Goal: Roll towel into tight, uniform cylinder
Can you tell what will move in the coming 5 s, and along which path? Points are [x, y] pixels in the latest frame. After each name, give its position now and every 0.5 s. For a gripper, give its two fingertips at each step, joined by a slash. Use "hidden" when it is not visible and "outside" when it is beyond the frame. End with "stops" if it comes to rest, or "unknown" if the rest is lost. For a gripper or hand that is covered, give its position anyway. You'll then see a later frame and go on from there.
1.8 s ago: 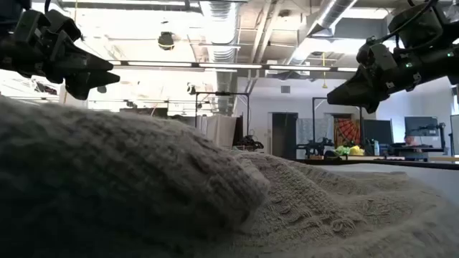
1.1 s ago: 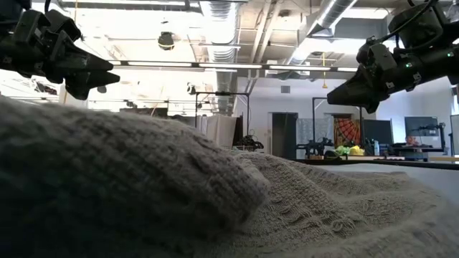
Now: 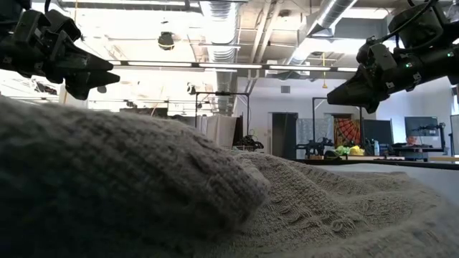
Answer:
grey-brown knitted towel: [201, 185] [201, 185] [201, 185] [201, 185] [201, 185] [201, 185] [201, 185] [201, 185] [201, 185] [201, 185] [180, 164]
left gripper: [113, 67]/[120, 79] [113, 67]/[120, 79] [113, 67]/[120, 79] [118, 64]/[122, 76] [129, 65]/[130, 77] [158, 88]/[157, 95] [188, 111]/[184, 113] [210, 132]/[200, 132] [221, 151]/[204, 151] [209, 164]/[198, 160] [189, 118]/[185, 117]
right gripper: [328, 96]/[328, 102] [328, 96]/[328, 102] [328, 96]/[328, 102] [326, 92]/[327, 99] [325, 91]/[327, 98] [330, 108]/[333, 112] [335, 124]/[339, 126] [350, 141]/[355, 142] [371, 158]/[377, 159] [385, 175]/[392, 175] [364, 135]/[371, 137]

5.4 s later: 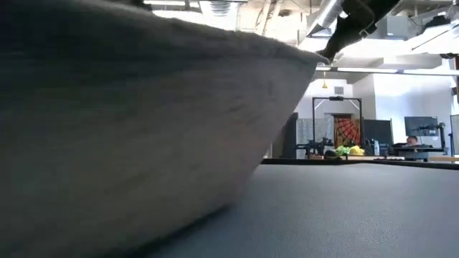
grey-brown knitted towel: [136, 122] [222, 166] [220, 177] [218, 187] [215, 197] [178, 186] [197, 172] [204, 170] [204, 170] [204, 171] [207, 168]
left gripper: [162, 26]/[158, 27] [173, 74]/[169, 72] [155, 95]/[166, 86] [137, 115]/[164, 101] [120, 136]/[162, 115] [70, 174]/[112, 165] [116, 142]/[129, 136] [92, 141]/[96, 137] [46, 152]/[48, 150] [0, 163]/[0, 162] [0, 151]/[0, 150]
right gripper: [321, 55]/[326, 59] [323, 76]/[328, 77] [321, 93]/[326, 94] [319, 110]/[323, 111] [316, 128]/[321, 128] [356, 133]/[362, 133] [362, 131]/[368, 131] [364, 130]/[370, 130] [368, 130]/[374, 130] [372, 130]/[378, 130] [378, 122]/[385, 122]

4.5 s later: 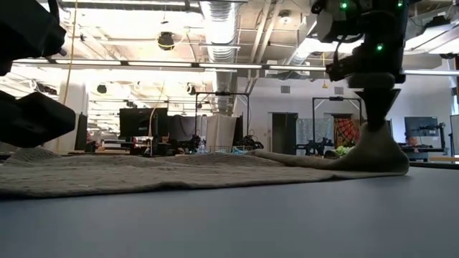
grey-brown knitted towel: [204, 171] [207, 168] [210, 166] [212, 165] [212, 166] [212, 167] [212, 167] [212, 167] [191, 148] [158, 115] [194, 86]
left gripper: [0, 163]/[0, 162] [0, 151]/[0, 150] [0, 138]/[0, 137] [0, 130]/[0, 130] [0, 132]/[0, 131] [0, 144]/[0, 141] [0, 163]/[0, 160] [0, 174]/[0, 171] [25, 114]/[27, 112] [67, 10]/[73, 9] outside
right gripper: [372, 130]/[378, 130] [378, 122]/[385, 122] [385, 114]/[391, 114] [388, 113]/[393, 113] [389, 114]/[397, 116] [398, 128]/[419, 130] [404, 155]/[430, 160] [414, 168]/[429, 173] [413, 148]/[420, 150] [401, 113]/[406, 113] [356, 14]/[360, 16]

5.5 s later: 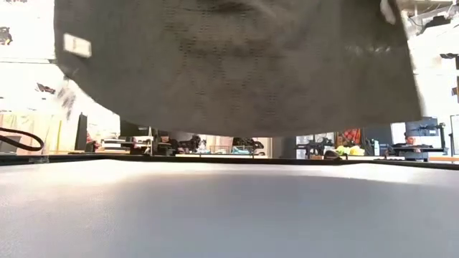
grey-brown knitted towel: [237, 61] [208, 83] [188, 84] [195, 82] [199, 107] [204, 132] [209, 152] [214, 151] [219, 151] [223, 152] [224, 157]
left gripper: outside outside outside outside outside outside [69, 65]/[73, 63] [44, 84]/[47, 82] [20, 103]/[21, 102] [0, 121]/[0, 120] [0, 136]/[0, 135]
right gripper: outside outside [335, 9]/[339, 11] outside outside outside [350, 99]/[355, 100] [383, 107]/[388, 108] [416, 115]/[422, 116] [444, 123]/[450, 124] [450, 134]/[454, 135]

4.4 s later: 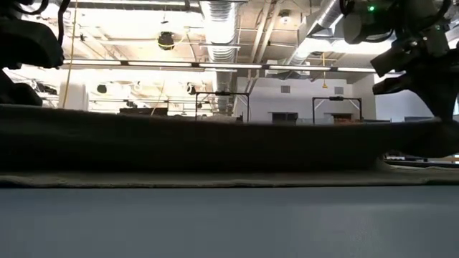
grey-brown knitted towel: [222, 150] [224, 156] [225, 162] [226, 167] [228, 170] [229, 173] [229, 173] [229, 171] [240, 168] stops
left gripper: [0, 118]/[0, 117] [0, 133]/[0, 132] [0, 149]/[0, 147] [0, 160]/[0, 158] [0, 164]/[0, 162] [0, 169]/[0, 167] [19, 168]/[24, 166] [50, 164]/[64, 162] [98, 159]/[108, 158] [107, 142]/[110, 140] [133, 157]/[136, 156]
right gripper: [443, 121]/[449, 122] [449, 132]/[453, 133] [455, 143]/[457, 144] [458, 149]/[458, 151] [458, 150]/[458, 152] [458, 150]/[458, 154] [427, 150]/[429, 152] [375, 149]/[380, 150] [371, 161]/[376, 161] [373, 169]/[378, 169] [374, 170]/[379, 170]

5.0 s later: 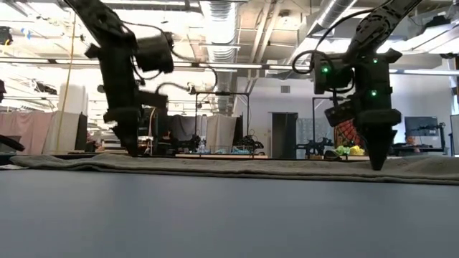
grey-brown knitted towel: [244, 168] [262, 171] [276, 173] [278, 174] [290, 180] [305, 192] [305, 192] [307, 193] [287, 196] [269, 200] [265, 204]
left gripper: [133, 157]/[136, 156] [147, 157]/[151, 156] [159, 158]/[162, 156] [153, 163]/[158, 161] [142, 163]/[147, 160] [126, 144]/[131, 142] [135, 118]/[183, 114] [124, 176]/[206, 184] [135, 138]/[218, 122] [147, 106]/[229, 71] [164, 166]/[235, 188]
right gripper: [374, 170]/[379, 170] [362, 161]/[367, 161] [359, 157]/[365, 157] [388, 168]/[396, 168] [400, 167]/[410, 167] [382, 140]/[393, 140] [334, 157]/[349, 156] [302, 174]/[314, 176] [296, 133]/[306, 136] [298, 99]/[306, 105] [402, 184]/[441, 193]

